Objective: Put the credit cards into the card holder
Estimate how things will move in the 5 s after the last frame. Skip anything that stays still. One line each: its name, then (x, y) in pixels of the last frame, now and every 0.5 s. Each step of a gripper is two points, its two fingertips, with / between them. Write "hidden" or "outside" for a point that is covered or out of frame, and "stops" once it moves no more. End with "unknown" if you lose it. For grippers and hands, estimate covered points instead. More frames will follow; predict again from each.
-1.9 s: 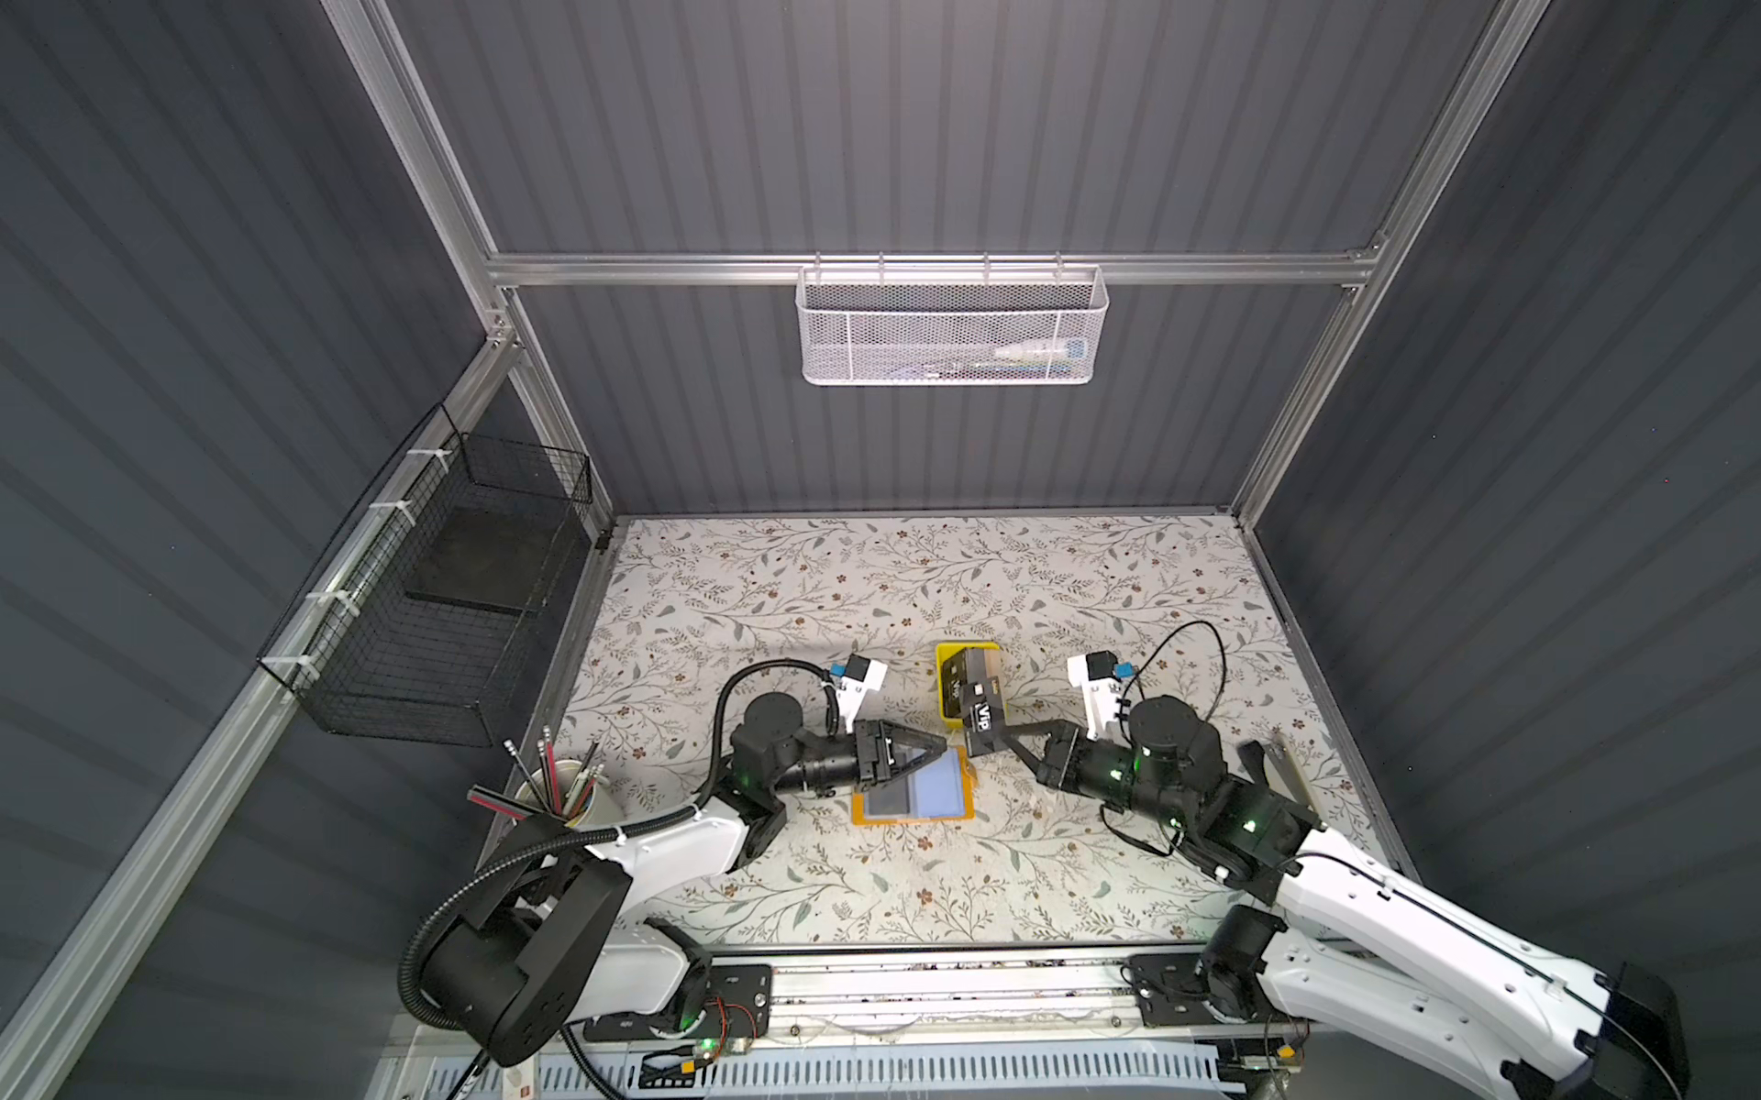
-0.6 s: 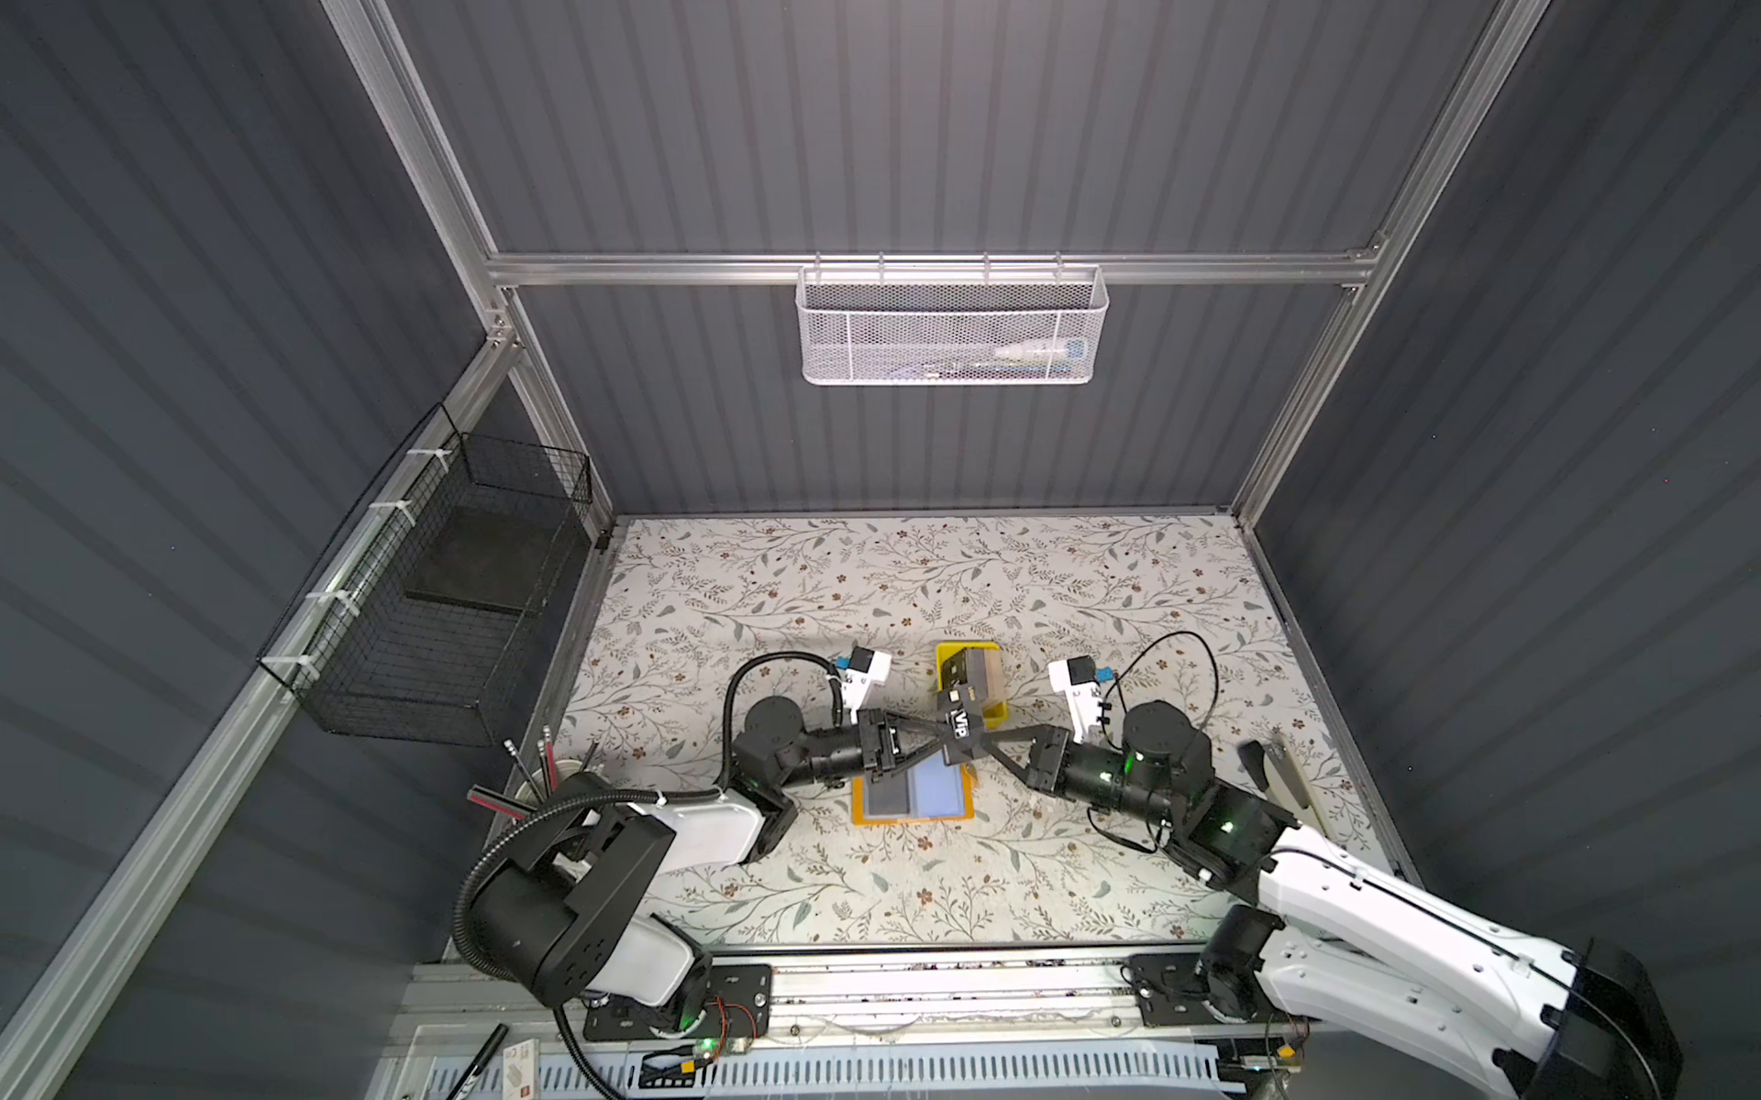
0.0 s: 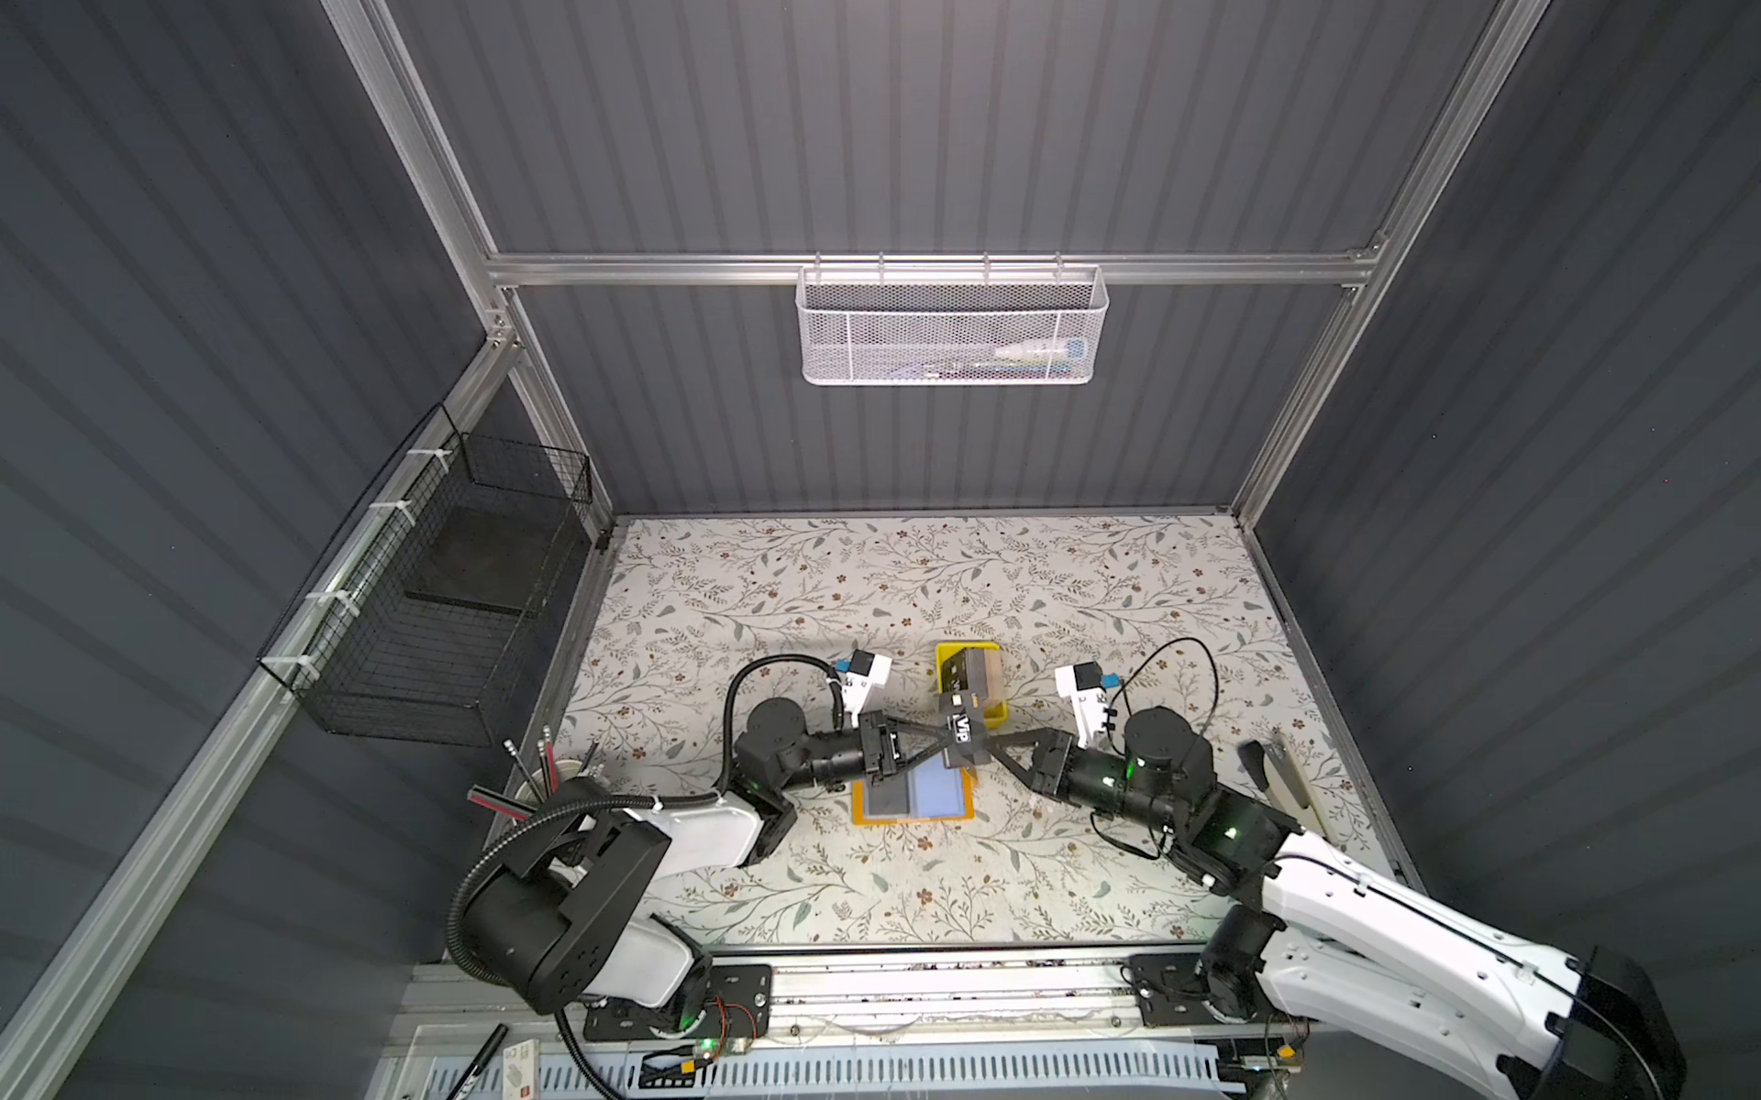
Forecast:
black credit card: (960, 729) (938, 756) (919, 773) (908, 778) stops
left gripper: (955, 729)/(955, 737) (933, 759)/(933, 767) (911, 778)/(911, 786) (903, 781)/(903, 789) stops
right gripper: (980, 734)/(980, 745) (996, 756)/(999, 767) (991, 773)/(993, 784) (996, 786)/(999, 795) (978, 794)/(981, 805) stops

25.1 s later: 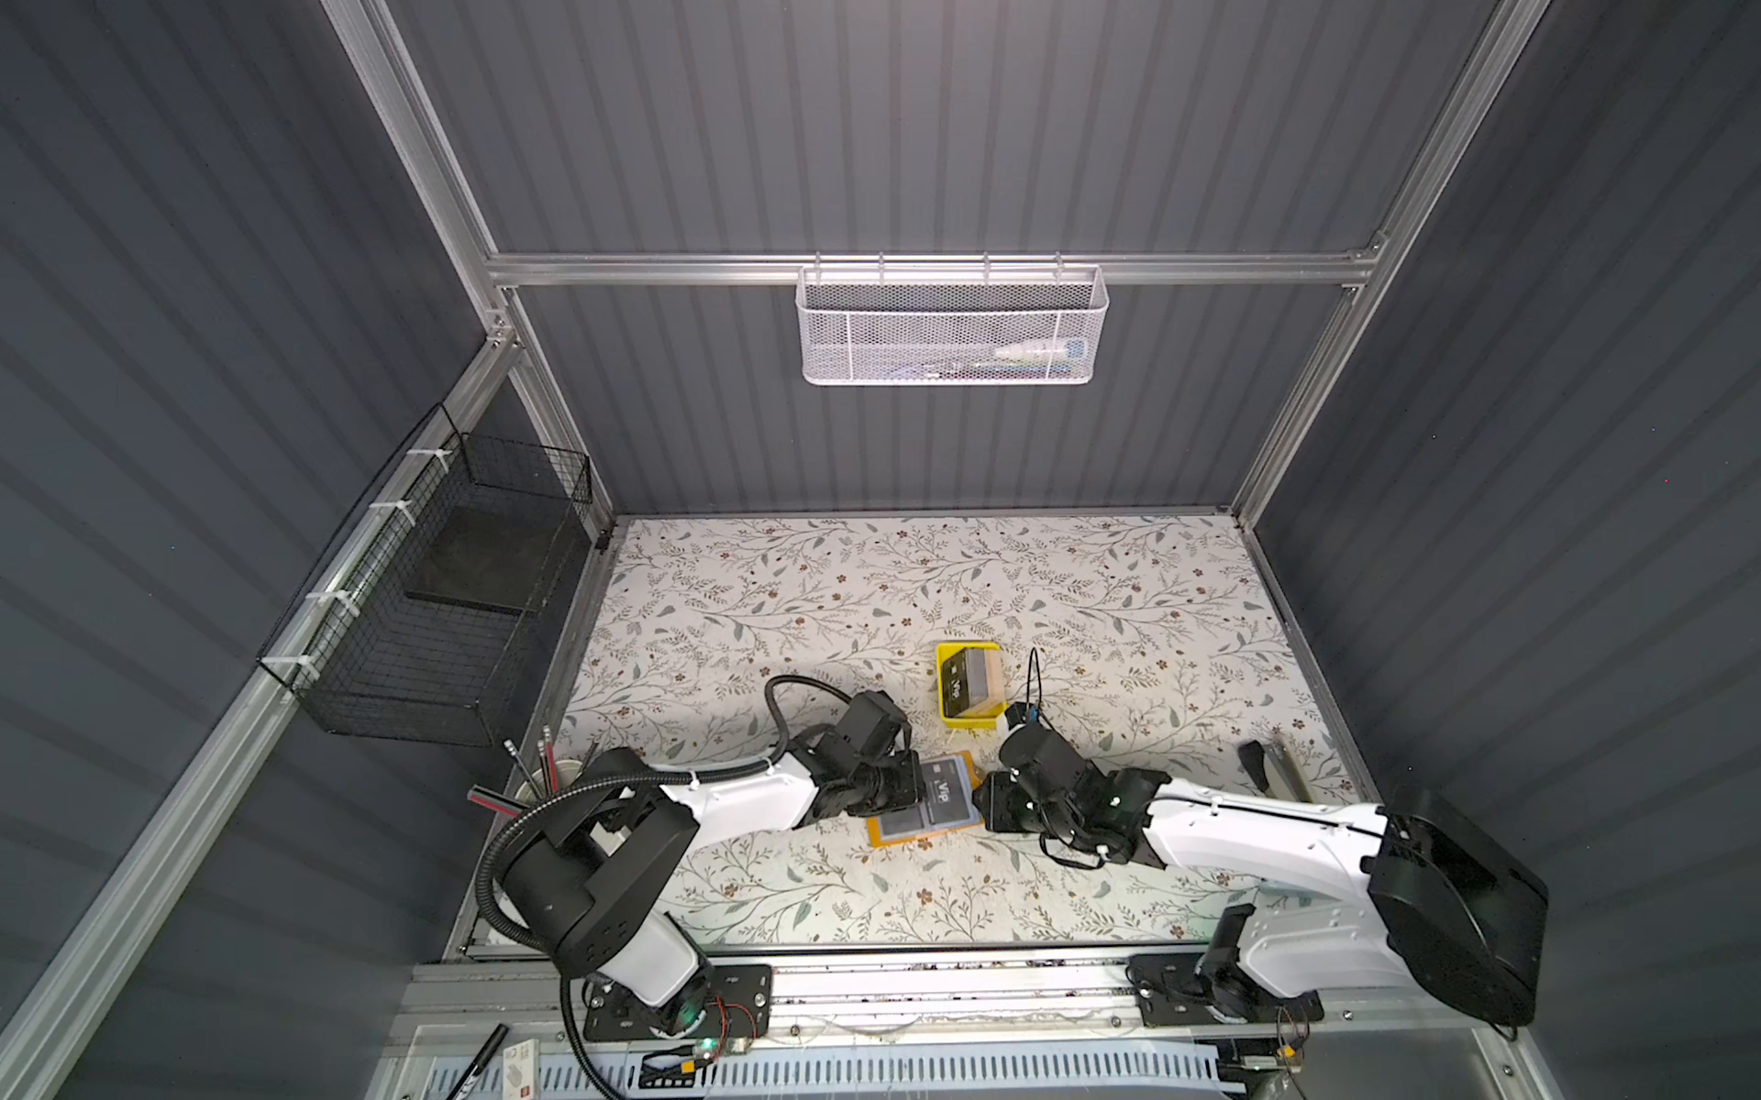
black credit card: (944, 792) (947, 786) (944, 789) (947, 792) (947, 792) (947, 786) (942, 786) (910, 797) stops
left gripper: (925, 789)/(922, 797) (922, 792)/(919, 800) (922, 795)/(919, 803) (930, 789)/(927, 797) (927, 792)/(925, 800) (930, 792)/(927, 800) (928, 792)/(925, 800) (901, 748)/(898, 758) (899, 746)/(896, 755) (922, 709)/(919, 718) (943, 674)/(940, 684)
right gripper: (971, 792)/(977, 806) (963, 786)/(966, 797) (952, 786)/(955, 797) (957, 789)/(960, 800) (955, 786)/(957, 797) (955, 786)/(957, 797) (946, 786)/(948, 797) (911, 784)/(914, 795) (896, 771)/(905, 793) (953, 716)/(960, 737) (976, 674)/(981, 693)

